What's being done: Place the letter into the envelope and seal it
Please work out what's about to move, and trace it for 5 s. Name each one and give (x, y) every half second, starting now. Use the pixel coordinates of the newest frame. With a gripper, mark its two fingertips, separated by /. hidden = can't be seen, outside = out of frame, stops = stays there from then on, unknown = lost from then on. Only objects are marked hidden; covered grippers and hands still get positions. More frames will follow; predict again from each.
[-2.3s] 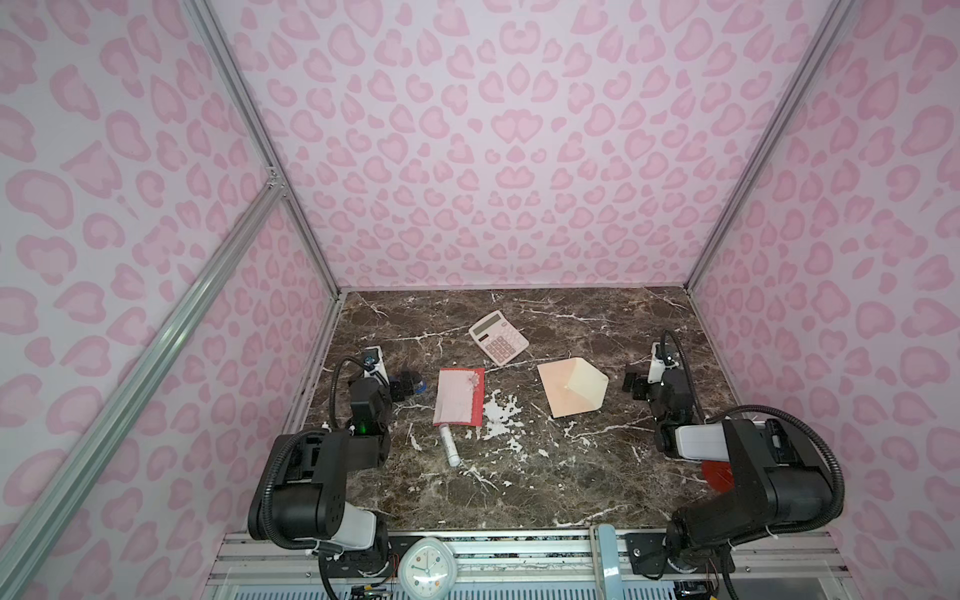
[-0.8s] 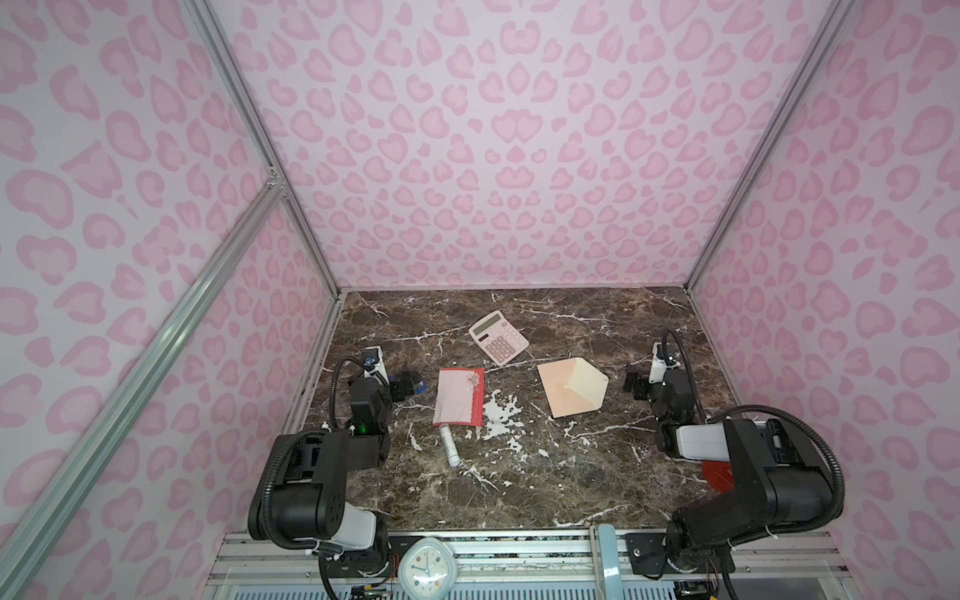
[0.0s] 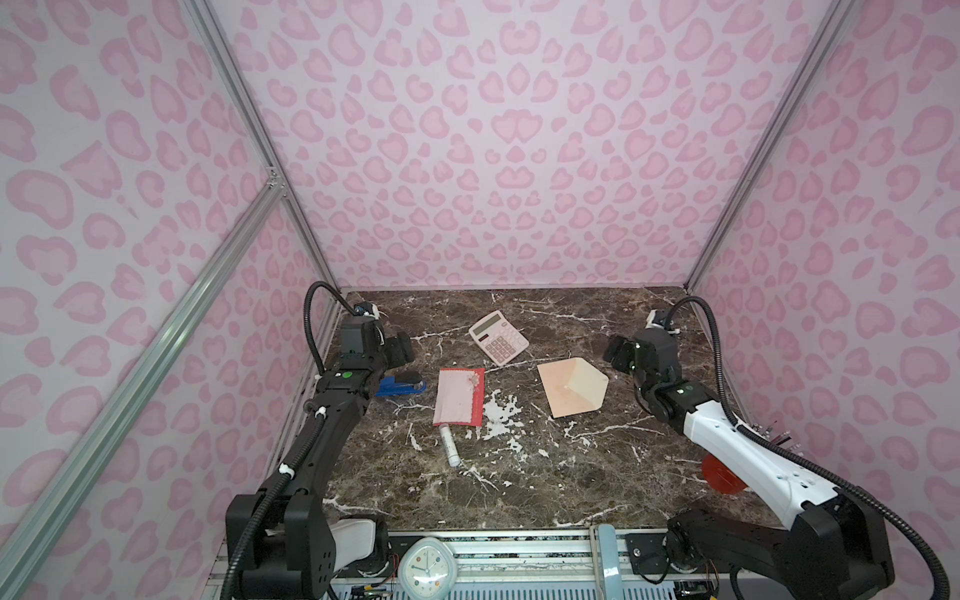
robot's left gripper: (372, 344)/(403, 335) (412, 392)/(436, 379) (423, 416)/(445, 400) (425, 428)/(445, 410) (425, 428)/(444, 409) (430, 430)/(448, 412) (435, 426)/(451, 409) (437, 423)/(451, 406) (436, 421)/(449, 404) (433, 417)/(445, 399) (438, 408)/(446, 394)
robot's right gripper: (616, 337)/(651, 349) (531, 358)/(560, 369) (493, 372)/(515, 381) (469, 390)/(480, 393) (465, 398)/(473, 400) (473, 403)/(477, 404) (472, 406)/(474, 407) (469, 407)/(470, 408) (468, 409)/(469, 409) (464, 412)/(465, 412) (462, 414)/(463, 415)

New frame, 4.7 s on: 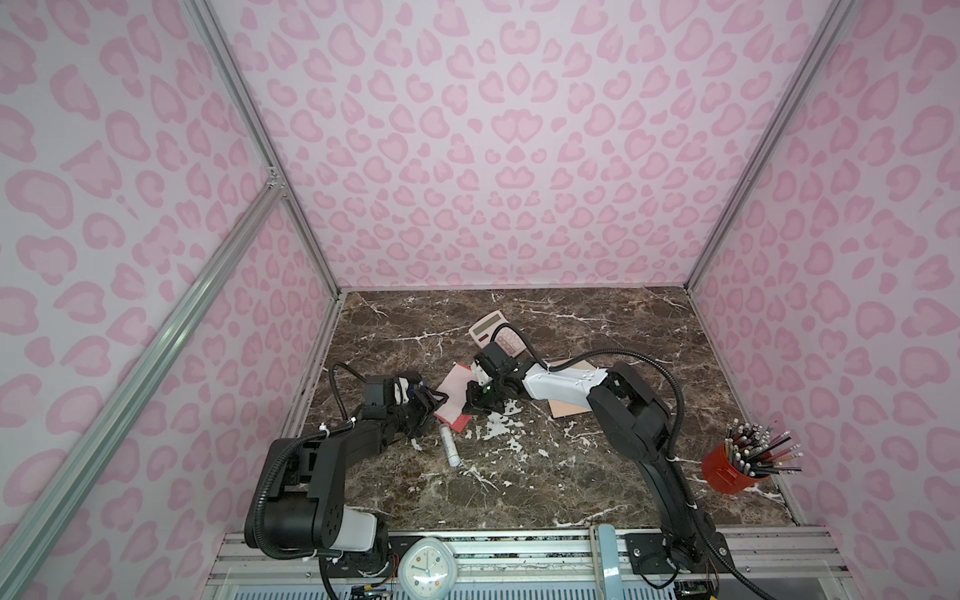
red-bordered letter paper: (458, 396) (461, 394) (461, 394) (462, 391) (455, 358) (456, 319) (471, 294) (481, 288) (499, 289) (511, 313) (517, 353)
robot's left gripper: (434, 413)/(444, 396) (441, 404)/(447, 394) (444, 396)/(445, 395) (442, 394)/(442, 394) (437, 363)/(437, 363) (433, 325)/(433, 325) (453, 306)/(453, 306) (460, 303)/(460, 303) (456, 313)/(462, 301) (421, 332)/(446, 326) (433, 348)/(462, 367)
robot's right gripper: (463, 412)/(464, 413) (462, 414)/(463, 415) (463, 413)/(464, 414) (471, 397)/(477, 399) (494, 356)/(508, 363) (501, 319)/(508, 329) (490, 314)/(494, 323) (489, 313)/(489, 317) (500, 306)/(500, 306) (514, 320)/(514, 320) (541, 368)/(541, 367)

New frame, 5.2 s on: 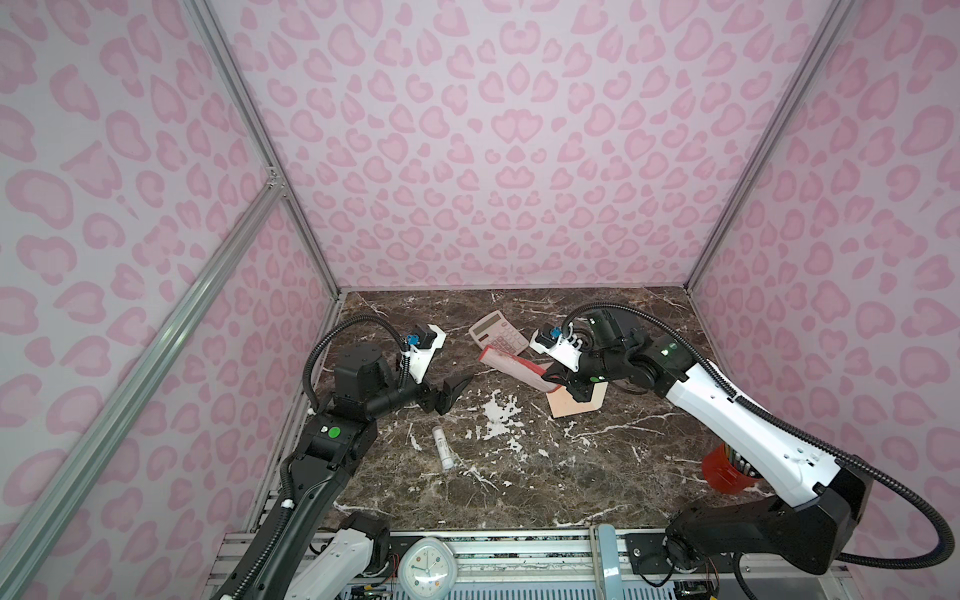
robot's left gripper: (442, 349)/(471, 375) (467, 354)/(485, 379) (481, 360)/(488, 372) (484, 365)/(484, 365) (480, 355)/(480, 355) (480, 359)/(480, 359) (482, 351)/(482, 351) (486, 347)/(486, 347) (490, 346)/(490, 346) (498, 355)/(498, 355) (501, 365)/(501, 365)
robot's right gripper: (543, 377)/(543, 376) (540, 382)/(540, 382) (536, 377)/(537, 376) (541, 378)/(546, 362) (585, 327)/(597, 322) (550, 329)/(559, 322) (540, 346)/(547, 338) (539, 359)/(545, 351) (530, 360)/(537, 350) (523, 365)/(530, 354) (521, 366)/(526, 353)

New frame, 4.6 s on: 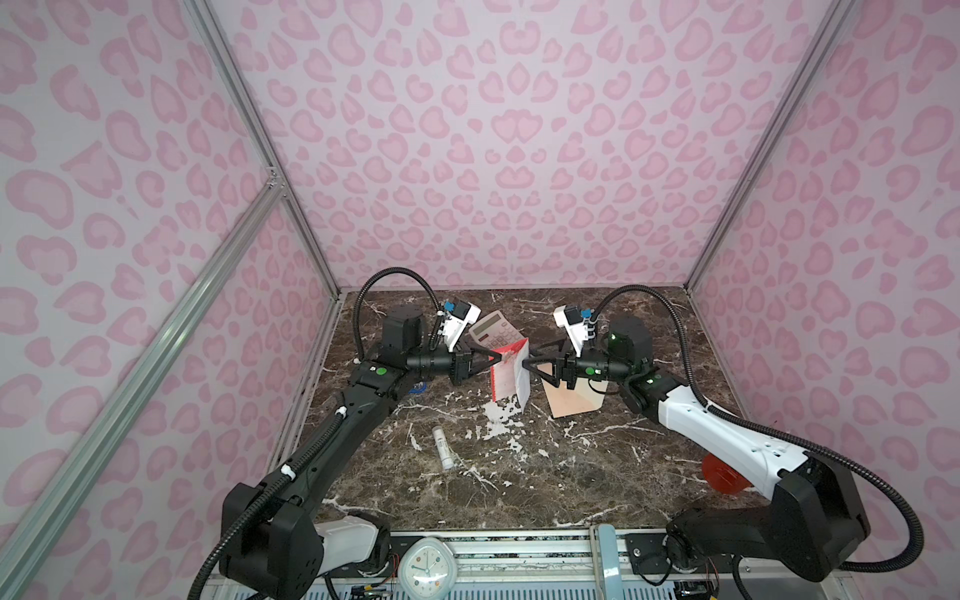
red-bordered letter paper: (510, 372) (510, 381) (512, 383) (517, 381) (524, 387) (525, 398) (526, 400) (524, 400) (523, 400) (524, 397) (523, 390)
robot's left gripper: (500, 357)/(500, 357) (501, 365)/(501, 365) (502, 365)/(502, 365) (496, 359)/(501, 368) (474, 348)/(491, 376) (509, 355)/(517, 379) (521, 372)/(525, 385) (525, 381)/(525, 381) (522, 380)/(522, 380) (521, 376)/(521, 376) (518, 373)/(518, 373)
robot's right gripper: (523, 363)/(530, 351) (521, 369)/(524, 357) (521, 369)/(522, 365) (526, 370)/(526, 369) (534, 371)/(534, 370) (530, 384)/(530, 384) (531, 386)/(531, 385) (532, 394)/(533, 383) (529, 375)/(530, 368) (527, 373)/(527, 372) (527, 377)/(528, 375)

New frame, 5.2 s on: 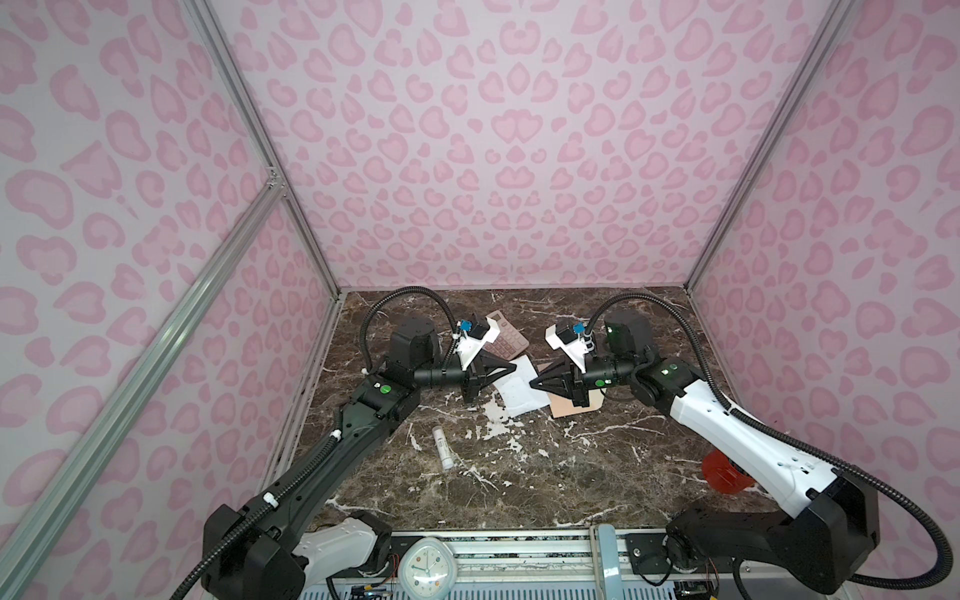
red-bordered letter paper: (521, 385) (517, 378) (514, 376) (512, 375) (514, 381) (515, 382) (511, 372) (508, 367) (495, 363) (470, 380) (460, 382)
robot's left gripper: (514, 367)/(514, 367) (511, 360)/(511, 360) (507, 357)/(507, 357) (504, 356)/(504, 356) (509, 364)/(509, 364) (508, 365)/(508, 365) (504, 357)/(504, 357) (502, 352)/(502, 352) (484, 345)/(484, 345) (454, 367)/(454, 367) (445, 376)/(445, 376)
robot's right gripper: (530, 384)/(531, 380) (533, 386)/(533, 384) (533, 388)/(533, 388) (534, 390)/(536, 381) (521, 362)/(522, 351) (519, 366)/(519, 361) (528, 378)/(528, 377) (532, 376)/(532, 374) (547, 362)/(551, 357) (555, 330)/(563, 328) (550, 326)/(557, 324)

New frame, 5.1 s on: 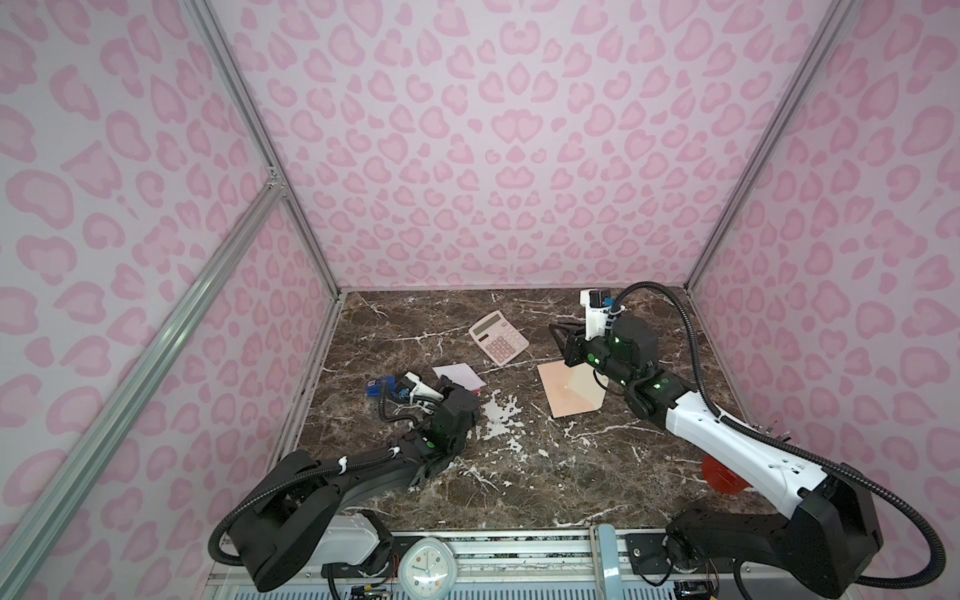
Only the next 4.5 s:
red-bordered letter paper: (459, 382) (466, 379) (469, 390) (467, 398) stops
robot's left gripper: (444, 377)/(444, 377) (452, 377)/(452, 377) (454, 394)/(458, 382) (450, 410)/(460, 381) (450, 414)/(463, 384) (444, 411)/(459, 380) (445, 381)/(471, 355) (497, 327)/(532, 322) (532, 342)/(557, 339) (544, 364)/(564, 359)
robot's right gripper: (550, 325)/(558, 324) (554, 326)/(562, 324) (561, 328)/(570, 325) (569, 334)/(578, 332) (573, 337)/(582, 335) (582, 333)/(592, 331) (600, 329)/(611, 330) (617, 332)/(630, 337) (616, 344)/(632, 352) (614, 351)/(629, 361)

